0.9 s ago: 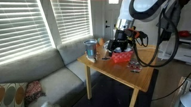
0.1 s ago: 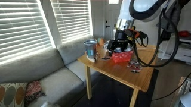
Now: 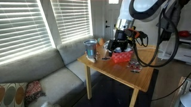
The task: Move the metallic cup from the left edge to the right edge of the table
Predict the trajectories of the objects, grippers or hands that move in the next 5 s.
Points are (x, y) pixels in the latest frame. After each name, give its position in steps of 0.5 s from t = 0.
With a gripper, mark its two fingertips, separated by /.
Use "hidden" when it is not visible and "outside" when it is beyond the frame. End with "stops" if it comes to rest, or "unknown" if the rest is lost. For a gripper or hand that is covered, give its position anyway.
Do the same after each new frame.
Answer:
metallic cup: (91, 49) (91, 49) (91, 49) (91, 49) (91, 49) (91, 49) (91, 49) (89, 49) (89, 45) (95, 34) (108, 21)
gripper: (120, 55)/(111, 56) (117, 47)/(109, 48) (116, 37)/(108, 38) (119, 34)/(111, 37) (111, 35)/(101, 37) (100, 40)/(90, 41) (96, 43)/(87, 43) (93, 45)/(90, 45) (93, 42)/(93, 42) (99, 30)/(98, 30) (114, 18)/(114, 18)

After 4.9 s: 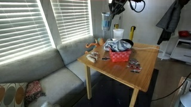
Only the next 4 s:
metallic cup: (107, 21) (121, 24) (127, 27) (131, 30) (133, 33) (132, 37) (129, 38) stops
gripper: (112, 19)/(111, 19) (127, 21)/(127, 21) (137, 26)/(136, 26) (139, 28)/(138, 28) (138, 32)/(138, 32) (137, 36)/(137, 35) (134, 37)/(133, 36) (135, 35)/(129, 32) (138, 26)/(128, 24)

